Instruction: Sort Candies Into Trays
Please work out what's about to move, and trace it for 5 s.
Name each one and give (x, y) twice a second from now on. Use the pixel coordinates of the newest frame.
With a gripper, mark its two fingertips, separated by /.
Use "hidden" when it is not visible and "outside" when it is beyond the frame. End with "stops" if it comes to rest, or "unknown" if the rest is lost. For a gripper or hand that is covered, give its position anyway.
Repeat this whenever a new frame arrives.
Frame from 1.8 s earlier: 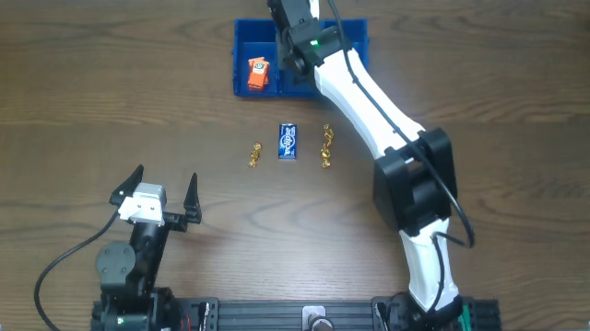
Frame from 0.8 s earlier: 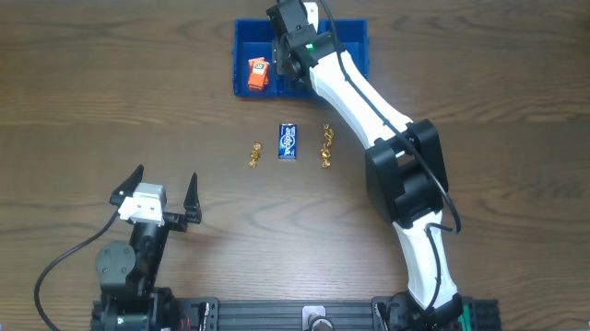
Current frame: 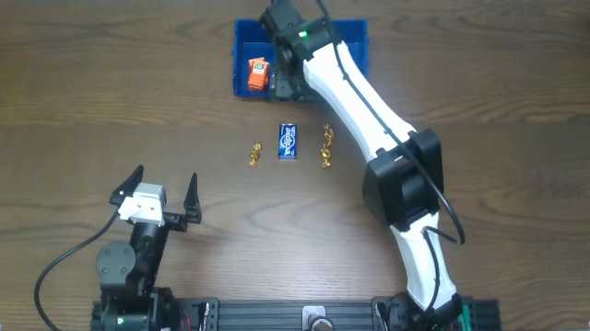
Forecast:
robot's right gripper: (284, 96)/(320, 97) (266, 144)/(301, 144) (275, 149)/(306, 150) (284, 147)/(298, 147) (284, 133)/(299, 133) (288, 31)/(306, 32) (293, 51)/(309, 50) (295, 53)/(311, 53) (294, 55)/(309, 55) (292, 56)/(307, 56) (287, 53)/(323, 54)

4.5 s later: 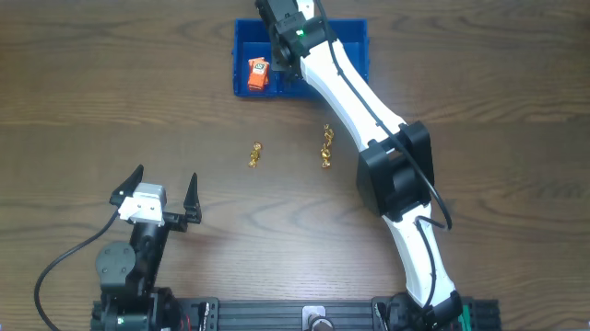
robot's right gripper: (292, 56)/(307, 56) (287, 53)/(323, 54) (285, 56)/(327, 57) (255, 111)/(298, 107) (231, 161)/(272, 156) (237, 160)/(275, 158) (248, 159)/(270, 159) (249, 155)/(265, 156) (251, 155)/(261, 155) (253, 155)/(259, 155) (264, 147)/(270, 147)

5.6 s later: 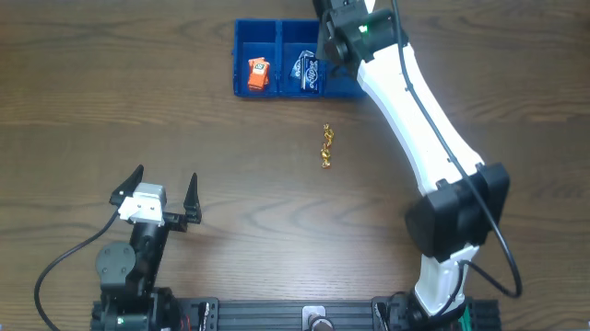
robot's right gripper: (343, 40)/(350, 41) (350, 51)/(356, 51) (341, 45)/(347, 45) (338, 49)/(353, 49) (326, 48)/(367, 49) (327, 49)/(371, 51) (315, 119)/(359, 121) (298, 160)/(340, 161) (305, 160)/(346, 163) (310, 154)/(348, 155) (315, 154)/(343, 155)

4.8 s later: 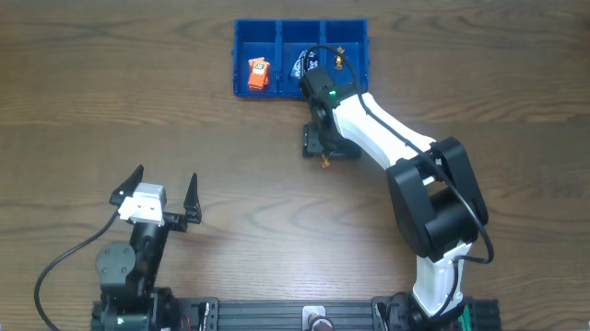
gold-wrapped candy: (325, 155) (325, 155) (328, 155) (326, 149) hidden hidden hidden hidden hidden (339, 74) (339, 74)
robot's right gripper: (314, 153)/(344, 154) (319, 155)/(340, 155) (324, 154)/(333, 154) (324, 152)/(331, 153) (330, 68)/(339, 69) (353, 60)/(361, 61) (346, 68)/(353, 69) (332, 70)/(369, 71) (320, 111)/(360, 110) (307, 126)/(346, 126) (309, 132)/(345, 132)

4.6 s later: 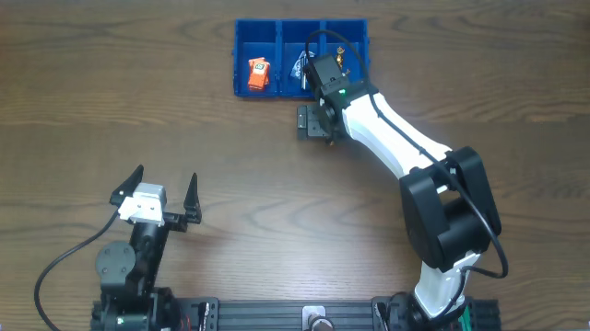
gold-wrapped candy: (328, 136) hidden hidden hidden hidden hidden hidden (342, 78) (343, 82) stops
robot's right gripper: (307, 127)/(345, 128) (310, 133)/(344, 133) (315, 135)/(340, 135) (321, 135)/(335, 135) (324, 135)/(334, 135) (326, 135)/(332, 135) (331, 112)/(338, 112) (351, 35)/(359, 36) (349, 60)/(356, 60) (331, 61)/(372, 61) (330, 68)/(373, 67)

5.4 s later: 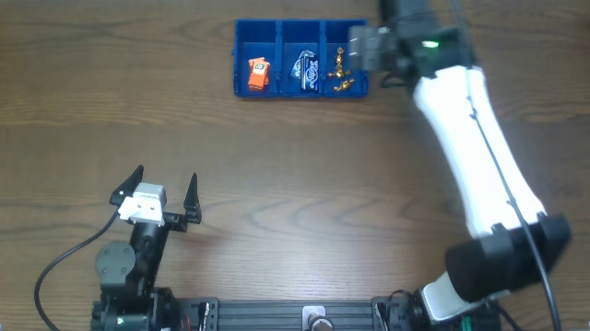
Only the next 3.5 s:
robot's right gripper: (359, 44)/(411, 45) (433, 85)/(487, 97) (437, 139)/(488, 153) (422, 158)/(473, 163) (420, 164)/(472, 168) stops

